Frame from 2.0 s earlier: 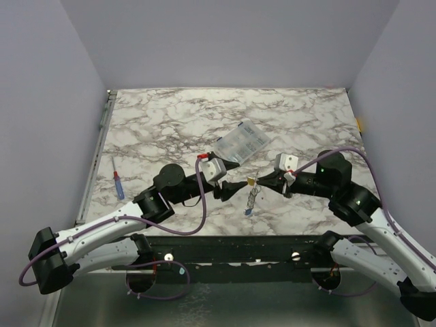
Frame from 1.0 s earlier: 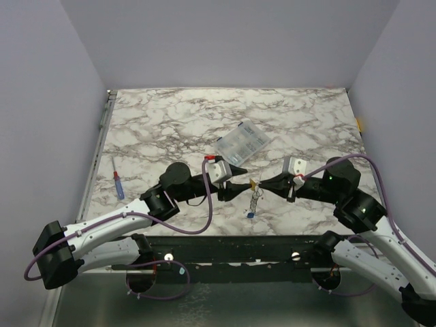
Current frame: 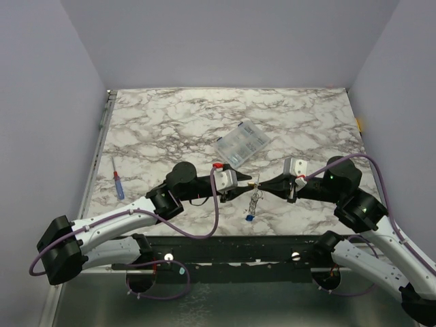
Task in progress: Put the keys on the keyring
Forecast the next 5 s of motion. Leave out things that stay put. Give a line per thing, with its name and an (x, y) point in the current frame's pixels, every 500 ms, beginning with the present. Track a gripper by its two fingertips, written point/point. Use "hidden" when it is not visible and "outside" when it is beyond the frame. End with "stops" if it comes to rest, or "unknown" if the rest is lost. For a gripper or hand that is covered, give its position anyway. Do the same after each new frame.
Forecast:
key with yellow tag: (252, 185) (253, 182) (253, 181) (253, 182) (252, 182) (250, 185) (247, 187) (248, 187) (246, 187) (249, 191) (247, 193)
key with blue tag: (250, 217) (250, 216) (249, 213) (249, 214) (249, 212) (250, 215) (243, 216) (245, 217) (256, 208) (255, 219) (241, 216)
robot's left gripper: (253, 179)/(254, 187) (254, 183)/(254, 183) (255, 183)/(255, 183) (255, 184)/(255, 184) (253, 177)/(256, 189) (240, 171)/(245, 184) (253, 180)/(255, 190) (252, 180)/(254, 191) (254, 184)/(255, 188) (254, 186)/(254, 186) (252, 187)/(252, 187)
robot's right gripper: (259, 185)/(259, 185) (259, 184)/(259, 184) (258, 180)/(258, 180) (258, 180)/(258, 180) (258, 177)/(258, 177) (257, 181)/(257, 181) (255, 185)/(255, 185) (255, 184)/(255, 184) (255, 184)/(255, 184) (255, 186)/(255, 183) (255, 187)/(257, 170)

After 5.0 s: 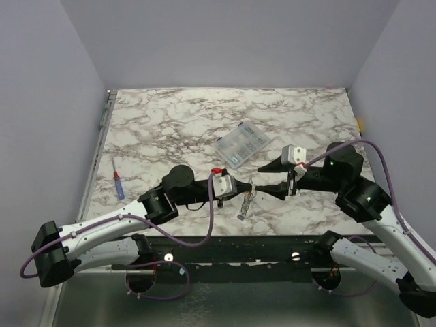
metal keyring holder with rings: (249, 196) (251, 198) (253, 200) (253, 201) (253, 201) (253, 201) (254, 201) (254, 201) (254, 200) (255, 194) (257, 191)
key with yellow tag: (247, 193) (249, 196) (251, 198) (251, 198) (252, 198) (252, 198) (252, 198) (252, 198) (252, 197) (252, 187) (257, 183)
key with blue tag: (241, 216) (245, 219) (251, 219) (248, 219) (248, 219) (247, 219) (251, 220) (251, 221) (249, 219) (249, 211) (249, 209)
robot's left gripper: (252, 187)/(252, 187) (253, 191)/(253, 191) (255, 192)/(255, 192) (255, 193)/(255, 193) (255, 193)/(255, 193) (255, 194)/(255, 194) (255, 194)/(255, 194) (255, 194)/(255, 194) (255, 194)/(255, 194) (249, 175)/(254, 193) (241, 163)/(249, 182)
robot's right gripper: (255, 187)/(257, 170) (256, 192)/(257, 180) (255, 193)/(256, 186) (255, 194)/(255, 189) (255, 192)/(255, 191) (255, 194)/(256, 191) (256, 197)/(257, 188) (256, 195)/(256, 190) (256, 193)/(256, 193) (258, 185)/(258, 185) (262, 177)/(262, 177)

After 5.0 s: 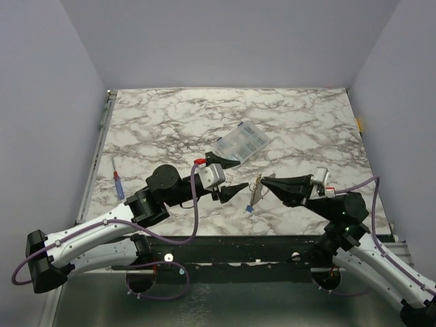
metal keyring holder with rings: (258, 191) (253, 194) (248, 196) (251, 197) (249, 195) (248, 193) (247, 191) (247, 196) stops
key with yellow tag: (258, 183) (252, 186) (249, 192) (248, 190) (247, 187) (247, 184) (245, 180) (245, 188) stops
key with blue tag: (249, 208) (247, 221) (239, 215) (247, 221) (244, 220) (243, 216) (245, 212) (243, 218) (239, 222) (243, 222) (241, 219)
robot's left gripper: (241, 163)/(249, 183) (244, 170)/(248, 182) (246, 177)/(249, 189) (242, 176)/(245, 188) (245, 182)/(246, 186) (247, 186)/(247, 186) (245, 182)/(246, 187) (240, 181)/(243, 190) (243, 185)/(245, 195) (247, 189)/(247, 191) (246, 189)/(246, 189)
robot's right gripper: (263, 177)/(263, 177) (257, 182)/(257, 182) (252, 188)/(252, 188) (253, 186)/(253, 186) (251, 185)/(251, 185) (251, 180)/(251, 180) (251, 176)/(251, 176) (249, 186)/(249, 186) (247, 189)/(247, 189) (247, 189)/(247, 189) (248, 193)/(247, 186)

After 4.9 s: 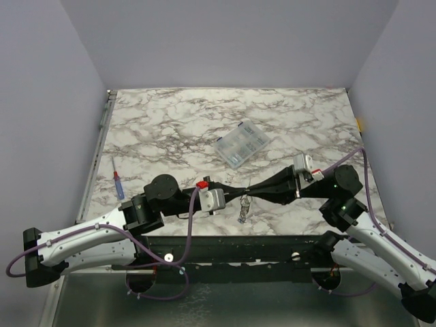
metal keyring holder with rings: (246, 200) (248, 197) (250, 195) (253, 194) stops
key with yellow tag: (243, 191) hidden hidden hidden hidden hidden hidden (256, 179) stops
key with blue tag: (241, 219) (242, 217) (242, 214) (248, 213) (252, 215) (253, 215) (252, 215) (251, 214) (248, 214) (245, 210) (247, 211)
robot's left gripper: (247, 190)/(247, 190) (248, 188)/(248, 188) (252, 188)/(252, 188) (254, 185)/(254, 185) (255, 185)/(255, 185) (245, 171)/(251, 188) (247, 174)/(251, 188) (252, 177)/(254, 187) (253, 179)/(254, 184) (256, 182)/(256, 182) (256, 182)/(256, 182)
robot's right gripper: (248, 191)/(247, 189) (251, 194)/(251, 178) (252, 187)/(253, 172) (254, 189)/(255, 182) (255, 185)/(255, 185) (258, 181)/(258, 181) stops

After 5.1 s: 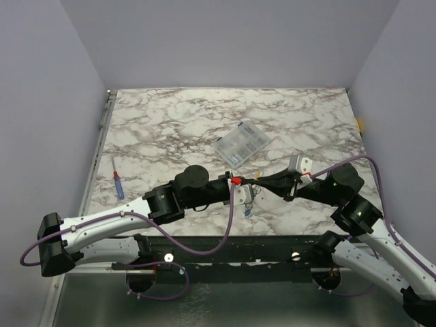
metal keyring holder with rings: (254, 191) (253, 191) (252, 187) (252, 183) (250, 183) (250, 185) (253, 187) (254, 193) (254, 205) (255, 209) (256, 211)
key with yellow tag: (258, 176) (257, 174) (253, 172) (252, 171) (244, 171) (243, 173) (248, 177) (253, 187) (253, 198) (253, 203) (253, 206)
key with blue tag: (247, 212) (243, 214) (245, 208) (245, 204) (244, 205) (244, 206) (247, 206) (251, 211) (250, 225) (250, 227) (252, 230)
robot's left gripper: (256, 182)/(256, 182) (256, 182)/(256, 182) (255, 179)/(255, 179) (254, 176)/(254, 176) (249, 173)/(249, 173) (246, 176)/(246, 176) (250, 177)/(250, 177) (241, 175)/(246, 192) (245, 186)/(248, 208) (249, 191)/(250, 210) (254, 193)/(255, 208)
robot's right gripper: (256, 179)/(256, 179) (256, 177)/(256, 177) (255, 172)/(255, 172) (255, 168)/(255, 168) (253, 171)/(253, 171) (251, 174)/(251, 174) (254, 174)/(254, 174) (256, 182)/(256, 182) (257, 193)/(257, 193) (258, 200)/(258, 200) (257, 203)/(257, 203)

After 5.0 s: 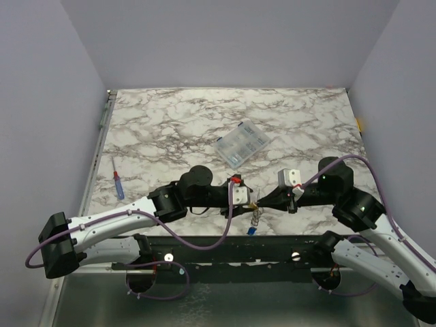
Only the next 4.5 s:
metal keyring holder with rings: (256, 211) (260, 212) (261, 212) (259, 213) (258, 214) (256, 206) (250, 185) (221, 146) hidden hidden
key with yellow tag: (253, 206) (257, 213) (258, 217) (261, 216) (260, 214) (258, 204) (258, 181) hidden hidden (200, 166)
key with blue tag: (251, 230) (259, 233) (262, 230) (255, 228) (253, 230) (247, 222) (239, 203) (217, 162) (210, 99) hidden
robot's left gripper: (254, 192)/(254, 210) (257, 190)/(258, 206) (256, 192)/(256, 213) (259, 197)/(258, 214) (262, 204)/(261, 210) (259, 203)/(259, 203) (254, 174)/(254, 174) (222, 132)/(222, 132) (195, 77)/(195, 77) (191, 158)/(191, 158)
robot's right gripper: (257, 203)/(257, 203) (258, 204)/(258, 204) (260, 204)/(260, 204) (260, 204)/(260, 204) (260, 204)/(260, 204) (261, 202)/(261, 202) (261, 198)/(265, 180) (264, 184)/(273, 169) (260, 181)/(269, 166) (258, 180)/(267, 166)

